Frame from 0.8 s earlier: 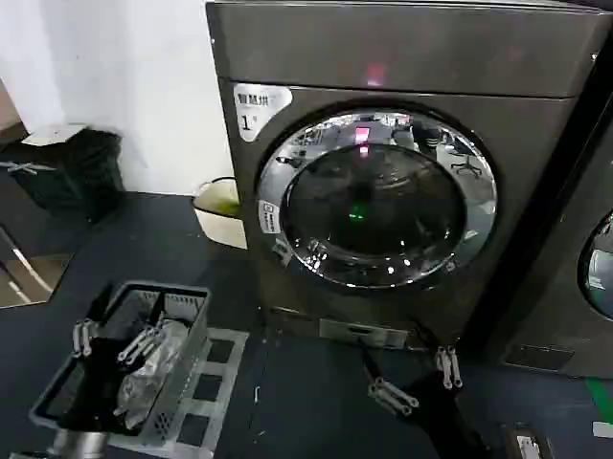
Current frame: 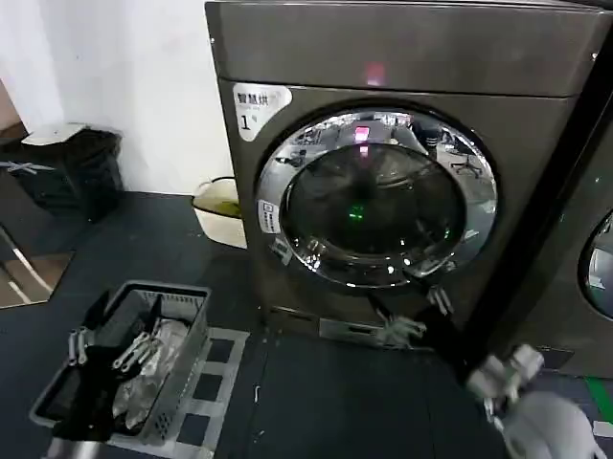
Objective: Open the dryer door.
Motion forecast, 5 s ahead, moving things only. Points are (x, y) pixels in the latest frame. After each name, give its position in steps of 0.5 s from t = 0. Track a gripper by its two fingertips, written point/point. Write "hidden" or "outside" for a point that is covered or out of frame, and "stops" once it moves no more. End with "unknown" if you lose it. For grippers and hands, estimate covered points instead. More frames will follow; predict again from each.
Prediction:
round glass dryer door: (376, 199) (376, 199) (376, 199) (376, 204) (375, 211) (374, 218) (379, 234) (387, 253) (396, 272) (420, 294) (491, 318)
left gripper: (107, 290)/(160, 294) (108, 291)/(161, 296) (109, 292)/(162, 298) (116, 285)/(164, 292) (124, 275)/(168, 285) (132, 266)/(171, 277) (181, 263)/(214, 281) (241, 262)/(268, 289) (299, 267)/(319, 303) (344, 296)/(359, 337) (410, 318)/(429, 364)
right gripper: (369, 295)/(404, 272) (325, 275)/(359, 252) (282, 255)/(314, 232) (271, 265)/(298, 235) (268, 282)/(291, 244) (265, 300)/(283, 253) (319, 325)/(332, 276) (388, 353)/(396, 302) (443, 376)/(446, 323) outside outside

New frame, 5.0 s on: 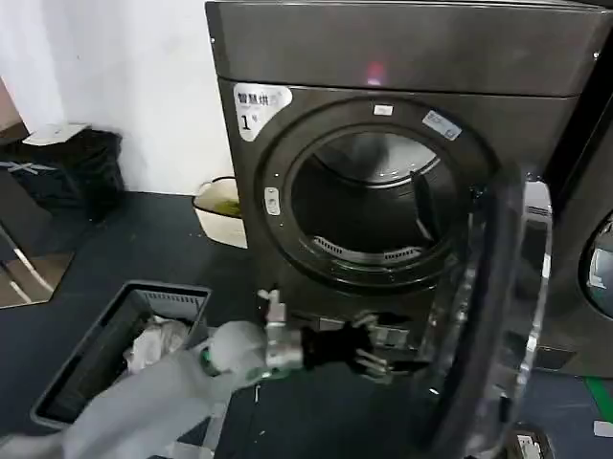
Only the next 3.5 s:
round glass dryer door: (491, 318) (553, 323) (568, 311) (580, 301) stops
left gripper: (410, 318)/(429, 364) (486, 330)/(508, 382) (522, 303)/(550, 352) (531, 282)/(563, 328) (434, 280)/(459, 324) (337, 279)/(356, 320) (248, 292)/(255, 341) (164, 315)/(156, 379)

